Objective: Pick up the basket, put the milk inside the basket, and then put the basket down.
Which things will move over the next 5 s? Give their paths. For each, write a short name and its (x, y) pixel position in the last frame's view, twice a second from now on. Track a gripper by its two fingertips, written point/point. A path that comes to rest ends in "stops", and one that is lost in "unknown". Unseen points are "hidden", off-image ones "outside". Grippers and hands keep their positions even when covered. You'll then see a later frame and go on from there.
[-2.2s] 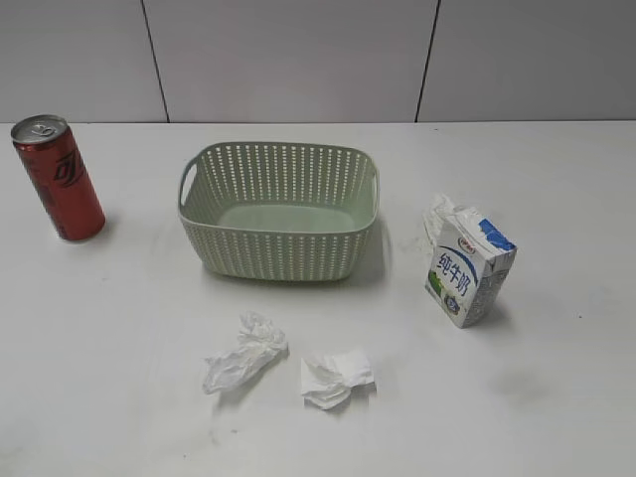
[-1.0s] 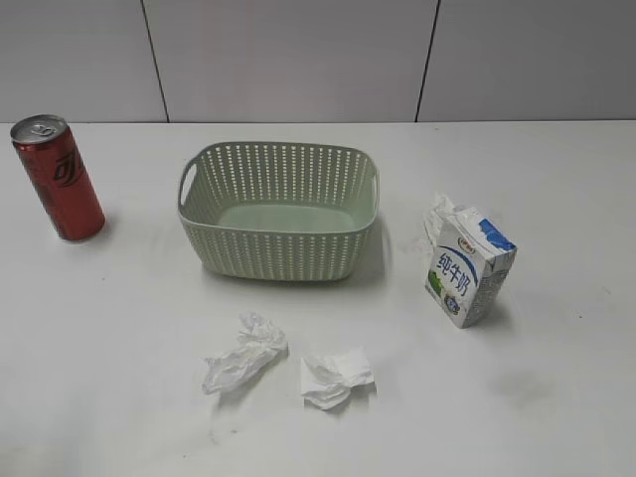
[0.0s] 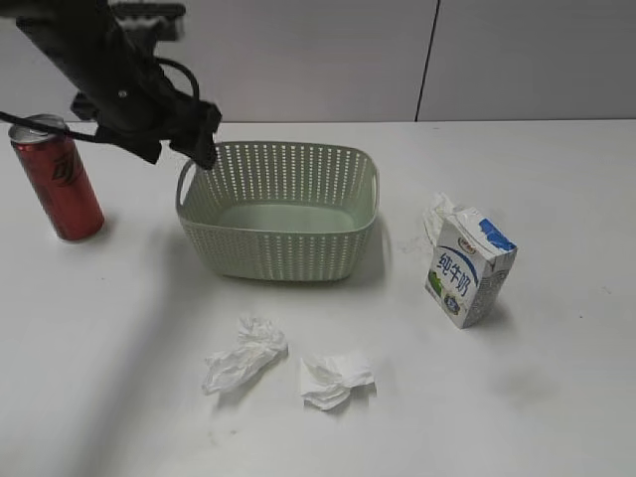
green plastic basket: (278, 211) (278, 212) (272, 210) (268, 196) (263, 181) (263, 182) stops
white and blue milk carton: (470, 267) (470, 267) (470, 267) (470, 267) (470, 267) (470, 267) (470, 267) (470, 267) (471, 265) (474, 197) (417, 86)
robot's left gripper: (159, 151)/(207, 163) (194, 209)/(216, 214) (204, 211)/(204, 211) (186, 178)/(186, 178) (183, 181)/(183, 181) stops
robot's right gripper: outside outside outside outside outside outside (492, 231)/(546, 207) (458, 276)/(504, 254) (466, 286)/(490, 275) (477, 233)/(502, 222) (415, 45)/(442, 34)

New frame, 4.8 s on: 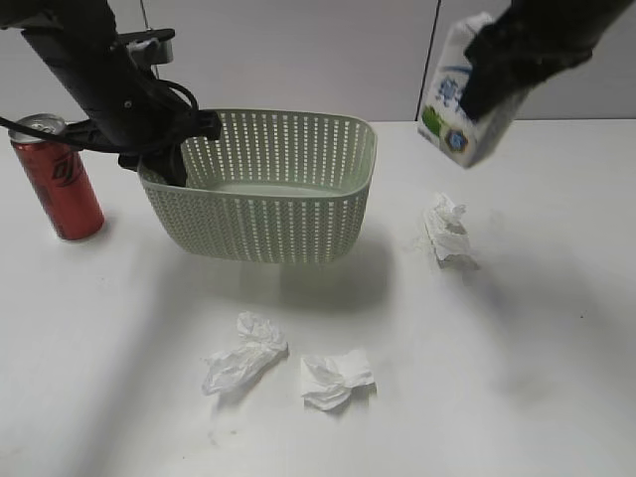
green plastic basket: (259, 186) (259, 186) (258, 191) (258, 189) (263, 185) (270, 199) (273, 219) stops
white and blue milk carton: (473, 90) (306, 81) (293, 180) (291, 176) (295, 172) (300, 186) (301, 208) stops
robot's left gripper: (179, 184)/(179, 184) (180, 184)/(180, 184) (177, 184)/(177, 184) (178, 181)/(178, 181) (183, 175)/(183, 175) (196, 202)/(196, 202) (190, 213)/(214, 214) (130, 139)/(194, 140) outside outside outside
robot's right gripper: (463, 101)/(489, 91) (298, 106)/(321, 92) (280, 188)/(309, 167) (380, 22)/outside (619, 203)/outside outside outside outside outside outside outside

